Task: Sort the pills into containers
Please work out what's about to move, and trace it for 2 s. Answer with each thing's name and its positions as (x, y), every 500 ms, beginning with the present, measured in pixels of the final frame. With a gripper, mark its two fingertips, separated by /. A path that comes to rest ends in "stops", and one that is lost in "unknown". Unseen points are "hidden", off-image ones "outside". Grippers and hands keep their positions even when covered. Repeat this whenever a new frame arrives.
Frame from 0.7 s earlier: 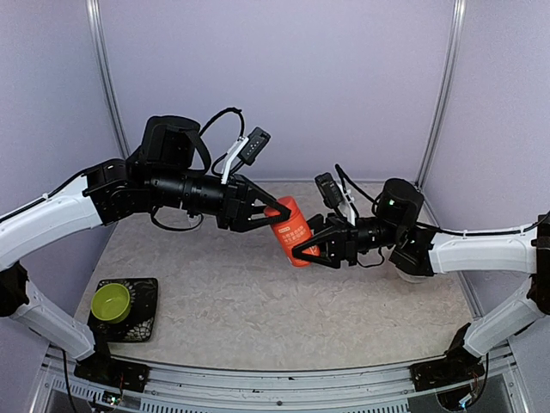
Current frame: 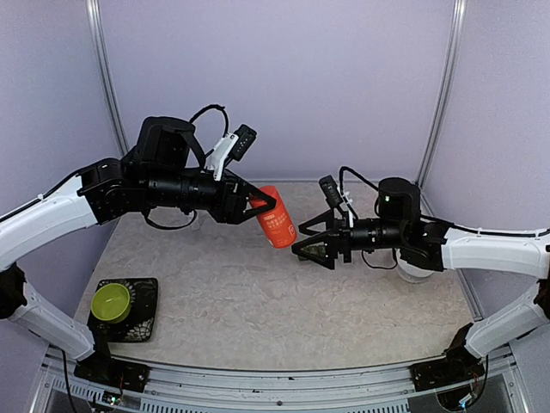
orange pill bottle: (272, 217) (227, 218) (218, 219) (219, 217) (220, 215)
robot's left gripper: (259, 194)/(273, 202) (216, 205)/(233, 207) (208, 206)/(224, 207) (210, 204)/(226, 205) (196, 174)/(228, 173)
robot's right gripper: (294, 248)/(301, 229) (314, 239)/(336, 221) (323, 251)/(347, 233) (323, 253)/(347, 236) (332, 249)/(359, 233)

